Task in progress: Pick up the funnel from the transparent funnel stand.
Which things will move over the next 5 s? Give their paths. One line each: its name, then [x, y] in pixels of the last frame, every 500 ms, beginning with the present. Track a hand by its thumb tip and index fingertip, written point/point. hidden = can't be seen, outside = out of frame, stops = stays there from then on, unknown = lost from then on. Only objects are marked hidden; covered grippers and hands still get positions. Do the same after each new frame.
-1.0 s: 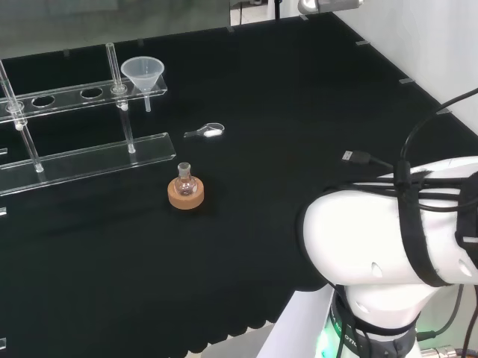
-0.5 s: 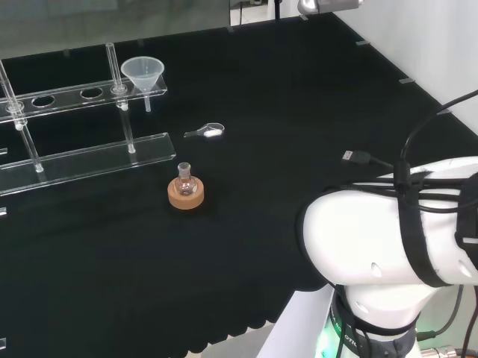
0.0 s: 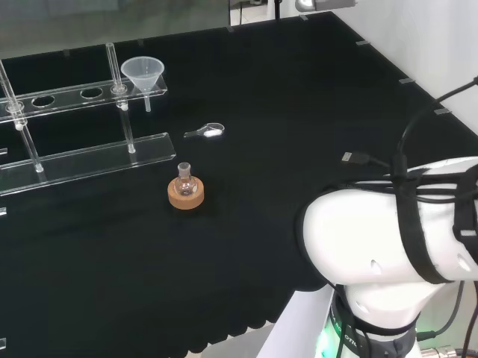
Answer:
white robot hand: outside outside outside [162, 23]/[208, 9] [147, 39]/[193, 19] [130, 59]/[173, 33] [122, 78]/[161, 46] [127, 85]/[158, 54] [131, 87]/[157, 58] [135, 89]/[156, 63] [140, 91]/[156, 67]

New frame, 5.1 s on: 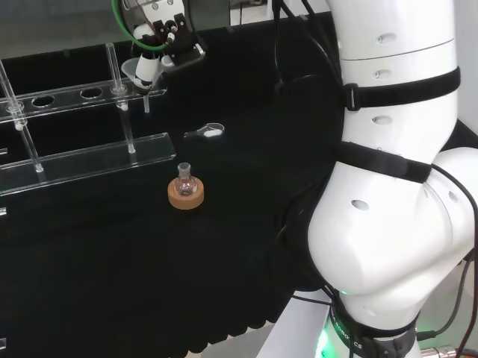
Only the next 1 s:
translucent plastic funnel: [143, 78] [143, 79] [141, 63]
robot's hand: [137, 76] [145, 80] [148, 77]

